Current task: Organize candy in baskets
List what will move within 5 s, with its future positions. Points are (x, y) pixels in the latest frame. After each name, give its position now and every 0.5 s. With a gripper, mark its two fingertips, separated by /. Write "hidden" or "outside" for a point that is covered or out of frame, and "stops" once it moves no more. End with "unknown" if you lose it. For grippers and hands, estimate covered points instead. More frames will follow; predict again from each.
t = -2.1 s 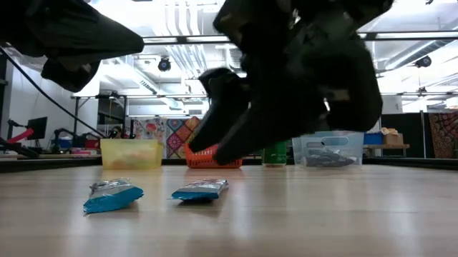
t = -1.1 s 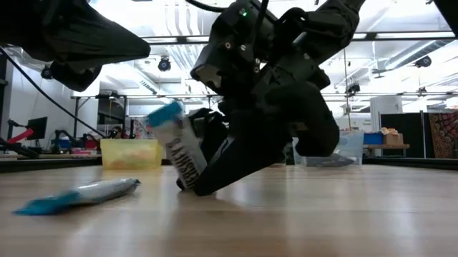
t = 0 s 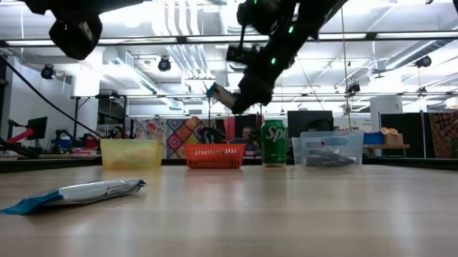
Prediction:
white and blue candy bar: (224, 98) (221, 119) hidden hidden hidden hidden hidden hidden hidden hidden hidden
white and blue candy bar: (77, 195) (77, 195) (77, 195) (77, 195) (77, 195) (77, 195) (76, 193) (75, 190) (119, 128) (182, 55) (204, 92)
robot's left gripper: outside outside outside (137, 28)/(137, 28) (85, 114)/(85, 114) (93, 143)/(98, 142) (87, 192)/(93, 202) (79, 202)/(80, 206) (95, 106)/(94, 104) (180, 52)/(182, 52) (201, 93)/(201, 95)
robot's right gripper: (235, 112)/(235, 111) (235, 127)/(235, 127) (226, 127)/(230, 124) (244, 99)/(246, 100) (294, 43)/(291, 51) (347, 20)/(338, 32) (352, 35)/(344, 44) (362, 63)/(353, 70) (371, 60)/(361, 67) (398, 51)/(381, 60) (403, 48)/(385, 57)

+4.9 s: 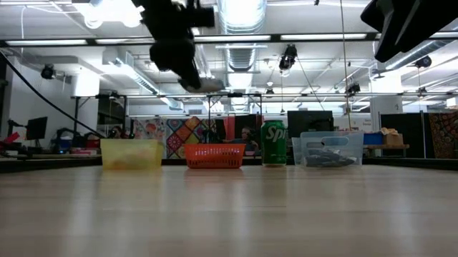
white and blue candy bar: (202, 85) (211, 118) hidden hidden hidden hidden hidden hidden hidden hidden hidden
robot's left gripper: (196, 81)/(196, 83) (206, 114)/(205, 115) (209, 125)/(208, 126) (204, 123)/(203, 122) (181, 52)/(176, 49) (97, 10)/(93, 8) (74, 13)/(74, 13) (75, 27)/(75, 27) (81, 51)/(81, 51) (82, 60)/(82, 60) (82, 61)/(82, 61)
robot's right gripper: (403, 48)/(385, 58) (394, 47)/(378, 56) (382, 44)/(368, 53) (376, 43)/(362, 51) (311, 13)/(298, 21) (305, 36)/(299, 41) (350, 31)/(342, 36) (366, 49)/(362, 51) (367, 74)/(362, 75) (368, 85)/(363, 89) (368, 85)/(364, 90)

